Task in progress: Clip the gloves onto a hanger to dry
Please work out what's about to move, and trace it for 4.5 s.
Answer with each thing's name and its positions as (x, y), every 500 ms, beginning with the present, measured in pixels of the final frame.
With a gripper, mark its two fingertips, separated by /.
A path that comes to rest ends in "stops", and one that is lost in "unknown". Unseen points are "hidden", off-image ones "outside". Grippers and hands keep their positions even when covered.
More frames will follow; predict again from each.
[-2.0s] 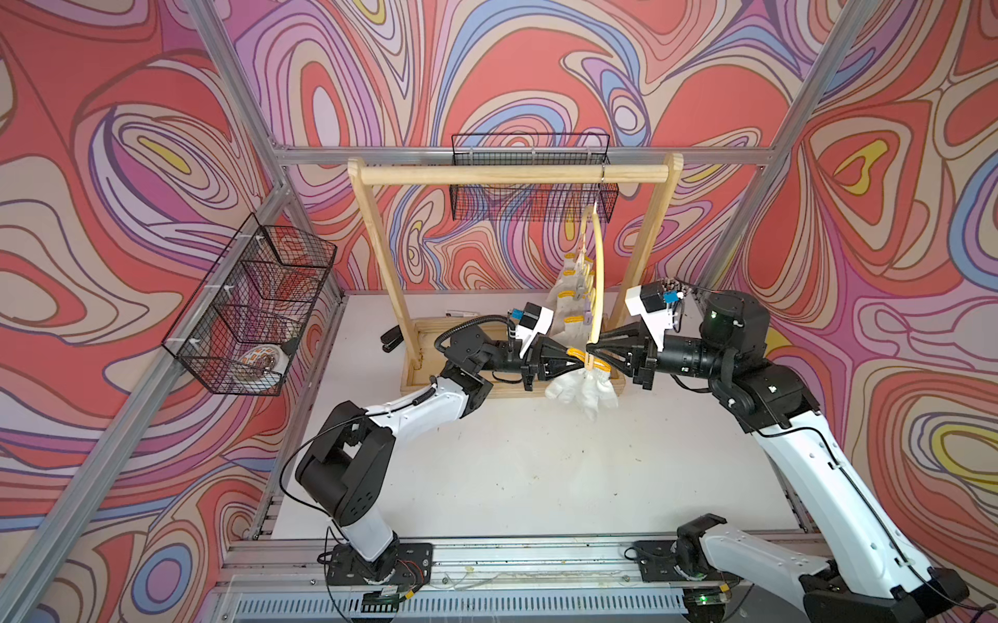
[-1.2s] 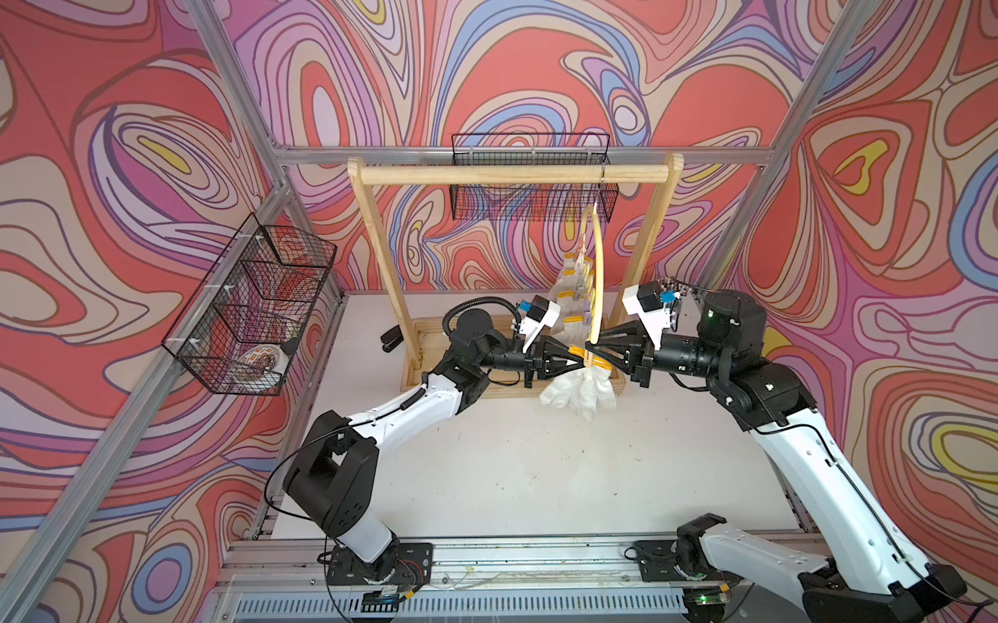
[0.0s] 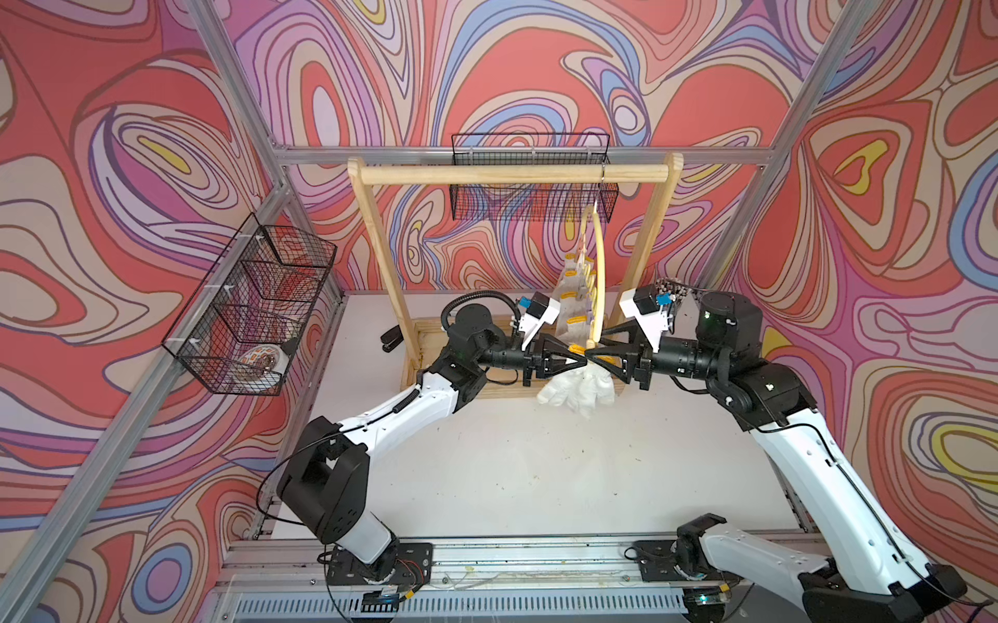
white glove with yellow cuff: (579, 382) (576, 380) (568, 354) (569, 369) (571, 369) (560, 369) (571, 372) stops
robot's left gripper: (586, 361)/(586, 362) (586, 355)/(586, 362) (567, 339)/(578, 367) (528, 345)/(550, 373) (461, 348)/(492, 364) (411, 367)/(444, 371) (406, 380)/(438, 383) (402, 377)/(437, 380) (389, 382)/(426, 383) (385, 376)/(422, 375)
robot's right gripper: (585, 353)/(592, 337) (591, 360)/(605, 333) (594, 359)/(613, 335) (610, 337)/(641, 321) (628, 316)/(666, 314) (652, 327)/(686, 346) (640, 360)/(678, 371) stops

